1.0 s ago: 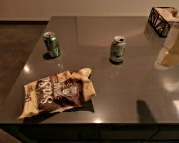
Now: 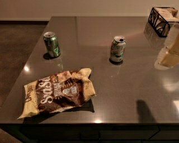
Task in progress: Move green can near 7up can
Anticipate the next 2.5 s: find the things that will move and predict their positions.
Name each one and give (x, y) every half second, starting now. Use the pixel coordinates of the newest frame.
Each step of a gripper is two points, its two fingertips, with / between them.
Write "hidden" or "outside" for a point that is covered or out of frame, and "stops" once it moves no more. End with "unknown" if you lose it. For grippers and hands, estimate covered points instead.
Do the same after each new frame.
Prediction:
robot gripper: (164, 65)/(160, 68) (164, 65)/(160, 68) (164, 65)/(160, 68) (123, 61)/(120, 63) (97, 62)/(95, 64) (84, 65)/(83, 67)

